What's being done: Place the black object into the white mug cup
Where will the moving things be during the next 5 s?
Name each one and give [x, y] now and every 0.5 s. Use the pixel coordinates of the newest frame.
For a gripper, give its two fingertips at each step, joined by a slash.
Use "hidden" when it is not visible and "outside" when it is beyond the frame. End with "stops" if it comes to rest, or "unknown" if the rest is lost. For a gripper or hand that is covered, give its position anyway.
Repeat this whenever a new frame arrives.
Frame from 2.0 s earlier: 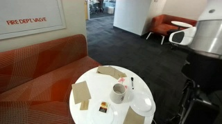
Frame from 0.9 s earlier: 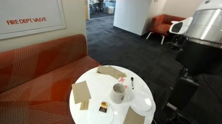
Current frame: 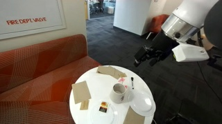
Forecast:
black and white marker: [133, 83] [133, 83] [133, 83] [133, 83] [133, 83] [133, 83] [133, 83] [133, 83] [132, 83] [132, 82] [130, 77]
gripper: [150, 64]/[136, 65] [153, 61]/[139, 59] [154, 63]/[141, 61] [151, 68]/[139, 66] [145, 74]/[134, 71] [141, 78]/[131, 75] [138, 80]/[128, 77] [138, 81]/[128, 79] [135, 82]/[129, 81] [132, 81]/[131, 81] [130, 75]/[129, 75]

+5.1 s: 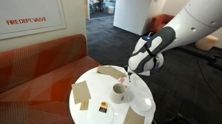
black and white marker: [129, 76] [131, 70] [131, 67] [130, 62] [129, 58] [129, 59] [130, 64] [130, 68] [130, 70] [131, 71] [129, 75]
gripper: [130, 74]/[129, 74] [131, 67]/[129, 67] [129, 62]/[128, 62] [128, 57]/[126, 58] [126, 52]/[125, 53] [127, 51]/[125, 52] [129, 58]/[127, 58] [129, 62]/[127, 62] [129, 63]/[127, 64] [131, 63]/[129, 63] [129, 68]/[127, 68]

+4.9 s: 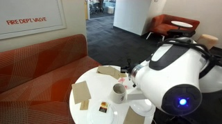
black and white marker: [129, 74] [126, 79] [124, 82] hidden hidden hidden hidden hidden hidden hidden hidden
gripper: [129, 67]/[128, 67] [128, 70]/[126, 70] [126, 73]/[124, 73] [121, 70]/[119, 70] [121, 76]/[119, 76] [120, 79]/[119, 79] [121, 82]/[118, 83] [125, 84]/[114, 85] [124, 82]/[110, 83] [122, 72]/[107, 72] [126, 64]/[112, 63]

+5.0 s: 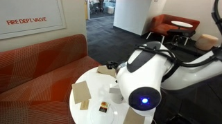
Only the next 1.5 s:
gripper: [126, 64]/[112, 63] [131, 66]/[117, 64] [133, 67]/[120, 64] [135, 69]/[122, 68]

